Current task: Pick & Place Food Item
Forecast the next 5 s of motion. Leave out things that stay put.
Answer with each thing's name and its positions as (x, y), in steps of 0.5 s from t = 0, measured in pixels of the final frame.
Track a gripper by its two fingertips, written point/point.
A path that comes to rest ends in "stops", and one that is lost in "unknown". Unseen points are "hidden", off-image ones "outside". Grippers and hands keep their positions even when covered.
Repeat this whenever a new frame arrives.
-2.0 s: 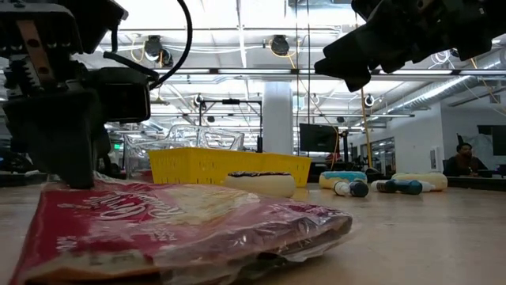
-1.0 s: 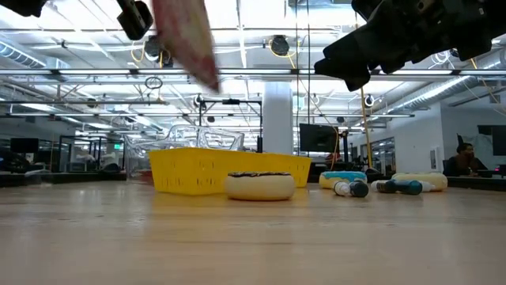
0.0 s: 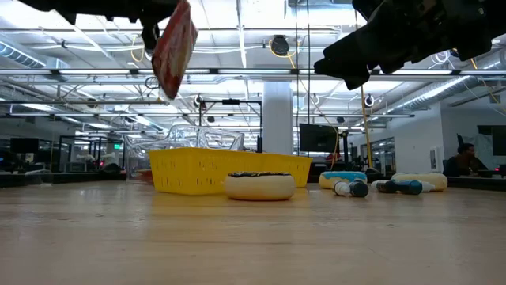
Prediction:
red snack bag: (174, 49) (201, 112) (202, 135) (207, 139) (199, 151) (189, 158) (179, 164) (171, 169) stops
robot's left gripper: (189, 5)/(189, 5) (201, 79)/(201, 79) (215, 83)/(215, 83) (200, 106)/(200, 106) (179, 124)/(179, 124) (143, 138)/(148, 139) (152, 111)/(165, 108) (142, 41)/(145, 19) (141, 56)/(136, 32) (120, 56)/(116, 34) (117, 64)/(113, 43)
robot's right gripper: (325, 55)/(316, 68) (326, 57)/(317, 69) (327, 60)/(318, 72) (327, 60)/(318, 72) (327, 60)/(318, 72) (327, 60)/(318, 72) (327, 60)/(318, 72) (330, 68)/(321, 79) (344, 115)/(344, 120) (401, 152)/(411, 151) (422, 161)/(431, 159)

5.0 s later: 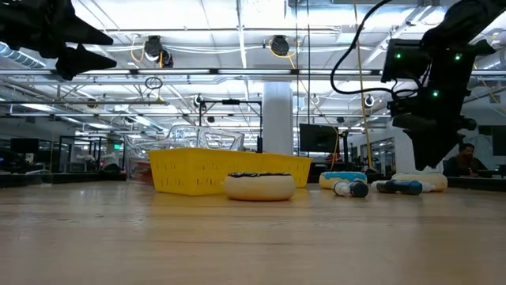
pale donut with dark drizzle: (419, 182) (419, 182) (403, 169) (352, 121) (294, 66) (280, 73) (284, 73) (285, 74) (278, 83) (269, 102) (270, 131)
robot's left gripper: (117, 64)/(113, 43) (116, 67)/(113, 46) (119, 57)/(116, 30) (126, 74)/(126, 48) (156, 84)/(153, 52) (210, 63)/(215, 34) (269, 63)/(285, 45) (274, 71)/(285, 61) (276, 75)/(278, 73) (263, 95)/(264, 94) (269, 122)/(269, 121)
robot's right gripper: (422, 161)/(431, 159) (417, 175)/(426, 172) (414, 169)/(417, 168) (345, 112)/(346, 113) (292, 61)/(292, 61) (283, 69)/(284, 68) (288, 68)/(288, 67) (288, 63)/(289, 62) (294, 47)/(300, 50) (300, 54)/(307, 55) (295, 62)/(300, 64)

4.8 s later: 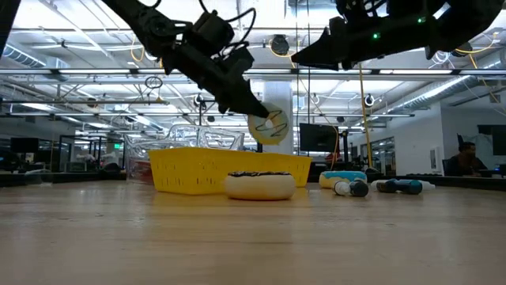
pale donut with dark drizzle: (268, 123) (274, 143) (276, 144) (277, 145) (274, 147) (272, 149) hidden hidden hidden hidden hidden
clear plastic bin: (184, 157) (184, 157) (184, 157) (184, 157) (181, 157) (178, 157) (174, 157) stops
robot's left gripper: (267, 115)/(267, 115) (272, 135)/(272, 135) (272, 136)/(272, 136) (274, 141)/(274, 141) (272, 142)/(273, 142) (270, 142)/(274, 142) (266, 143)/(275, 141) (272, 112)/(281, 107) (233, 49)/(237, 38) (194, 67)/(197, 55) (194, 82)/(198, 71)
robot's right gripper: (295, 59)/(300, 62) (295, 62)/(300, 65) (296, 66)/(301, 68) (296, 66)/(301, 68) (296, 66)/(301, 68) (296, 66)/(301, 68) (296, 66)/(301, 68) (297, 69)/(302, 72) (317, 114)/(322, 116) (334, 156)/(338, 155) (342, 181)/(344, 179)

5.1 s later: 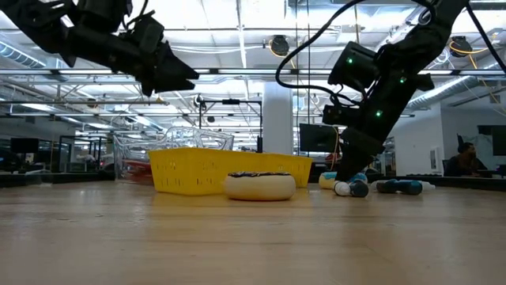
blue frosted donut: (343, 180) (343, 180) (311, 125) (286, 134) (277, 147) (277, 158) (275, 162) hidden hidden hidden hidden
chocolate frosted donut: (259, 186) (259, 186) (259, 186) (259, 186) (259, 186) (259, 186) (259, 186) (259, 186) (259, 186) (251, 187) (244, 187)
robot's left gripper: (195, 86)/(200, 76) (197, 93)/(202, 84) (197, 93)/(202, 84) (197, 93)/(202, 84) (197, 94)/(202, 84) (197, 93)/(202, 83) (197, 94)/(202, 84) (196, 95)/(202, 83) (196, 97)/(202, 83) (193, 103)/(200, 90) (193, 103)/(200, 90)
robot's right gripper: (342, 181)/(344, 179) (343, 176)/(343, 176) (310, 117)/(310, 117) (280, 115)/(280, 115) (282, 151)/(283, 151) (279, 149)/(280, 147) (276, 144)/(279, 141) (271, 98)/(270, 106) (288, 135)/(289, 146) (275, 175)/(287, 192) (271, 167)/(276, 180)

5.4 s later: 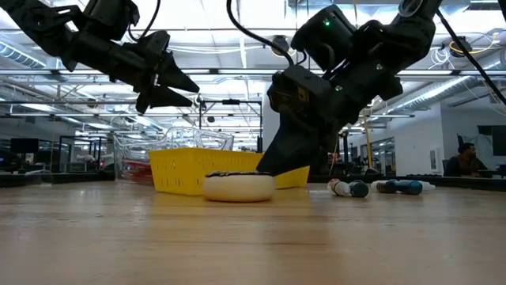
chocolate frosted donut: (239, 187) (234, 187) (232, 187) (232, 187) (228, 172) (221, 147) (220, 128) (239, 133) (259, 138) (260, 145) (257, 151)
robot's right gripper: (267, 169)/(268, 172) (259, 158)/(259, 158) (255, 148)/(258, 159) (258, 154)/(268, 169) (251, 182)/(263, 198) (247, 179)/(249, 182) (246, 95)/(246, 96) (273, 95)/(273, 95) (277, 130)/(277, 130) (277, 142)/(278, 142) (274, 145)/(277, 141)

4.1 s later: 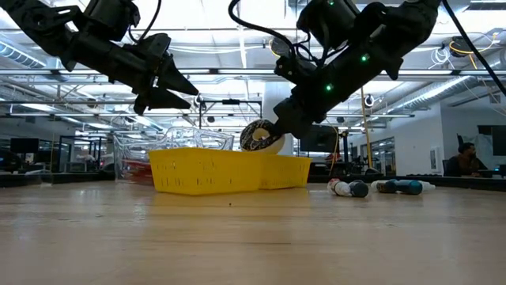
chocolate frosted donut: (263, 139) (260, 146) (257, 152) (255, 158) stops
white marker with dark cap: (420, 187) (420, 187) (420, 187) (420, 187) (420, 187) (409, 177) (390, 162) (361, 136) (311, 93) (293, 82) (286, 80)
robot's left gripper: (191, 106)/(199, 93) (191, 106)/(198, 93) (191, 106)/(198, 93) (191, 106)/(198, 93) (190, 107)/(198, 94) (190, 107)/(198, 94) (190, 107)/(198, 94) (200, 90)/(205, 70) (255, 82)/(261, 55) (293, 88)/(303, 63) (293, 88)/(301, 69)
robot's right gripper: (277, 130)/(278, 130) (277, 144)/(277, 144) (273, 144)/(277, 139) (296, 105)/(302, 103) (396, 137)/(391, 135) (418, 181)/(413, 177) (413, 184)/(412, 182) (360, 134)/(359, 133) (308, 93)/(307, 91) (294, 87)/(294, 84) (290, 82)/(290, 79)

